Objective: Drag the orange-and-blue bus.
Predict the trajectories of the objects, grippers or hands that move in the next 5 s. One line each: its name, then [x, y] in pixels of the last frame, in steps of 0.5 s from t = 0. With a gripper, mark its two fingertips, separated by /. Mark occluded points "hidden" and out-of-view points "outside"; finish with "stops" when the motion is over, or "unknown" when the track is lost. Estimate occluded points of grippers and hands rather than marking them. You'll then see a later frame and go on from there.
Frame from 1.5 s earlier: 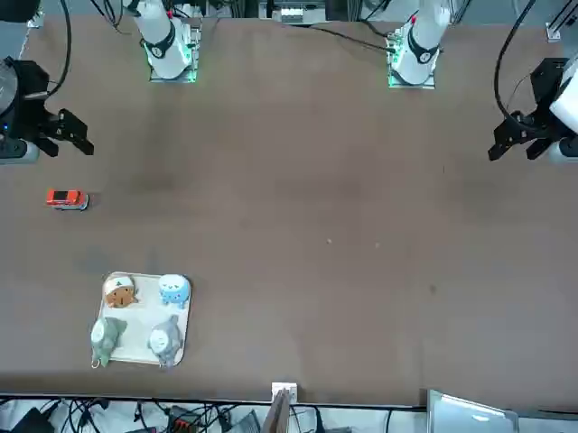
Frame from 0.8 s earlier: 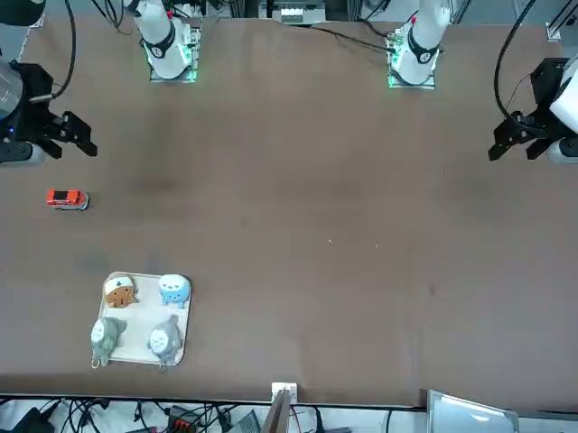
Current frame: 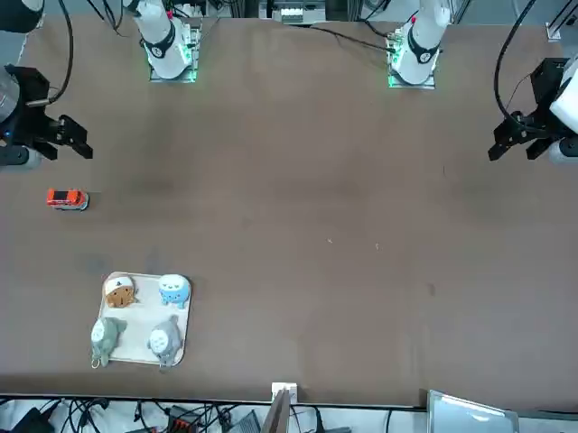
orange-and-blue toy bus: [68, 199] [68, 199] [68, 199] [68, 199] [68, 199] [68, 199] [68, 199] [68, 199] [68, 200] [76, 200] [85, 200]
left gripper: [90, 157]/[55, 159] [68, 153]/[40, 158] [45, 150]/[24, 157] [38, 165]/[22, 174] [49, 183]/[35, 195] [59, 184]/[50, 203] [70, 185]/[65, 212] [70, 187]/[66, 210] [70, 189]/[67, 209] [79, 189]/[76, 210] [87, 189]/[84, 210]

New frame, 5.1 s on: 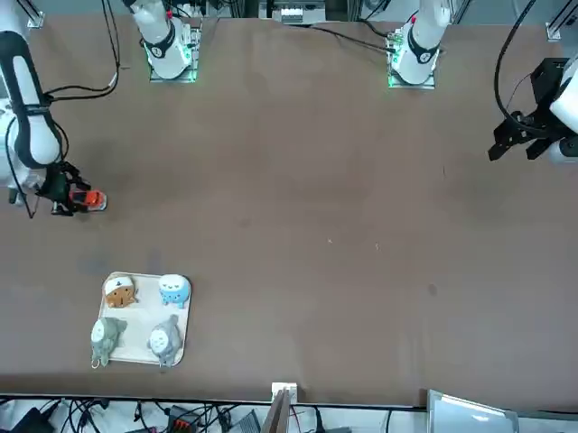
orange-and-blue toy bus: [87, 200] [111, 202] [133, 204] [149, 203] [166, 205] [185, 207] [202, 207] [216, 206] [228, 205] [238, 203] [247, 201]
left gripper: [89, 189]/[87, 210] [114, 191]/[111, 212] [136, 193]/[133, 214] [152, 193]/[149, 213] [170, 194]/[166, 215] [189, 196]/[184, 216] [206, 196]/[201, 216] [221, 195]/[216, 215] [233, 194]/[229, 214] [241, 193]/[238, 213] [250, 191]/[247, 211]

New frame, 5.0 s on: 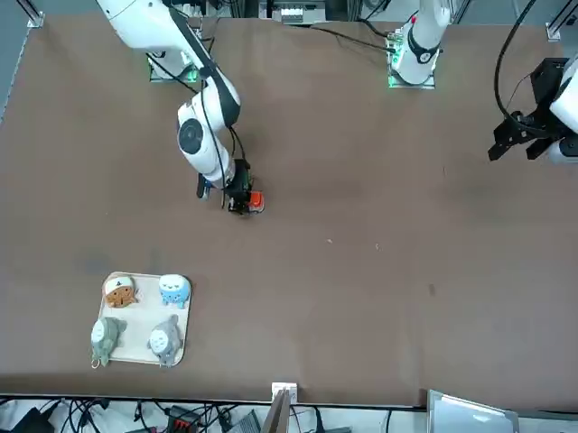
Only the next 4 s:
left gripper: [250, 191]/[247, 211] [249, 189]/[245, 212] [247, 187]/[243, 214] [243, 187]/[238, 212] [226, 191]/[218, 209] [191, 186]/[182, 200] [151, 171]/[138, 183] [116, 157]/[91, 165] [80, 143]/[44, 147]

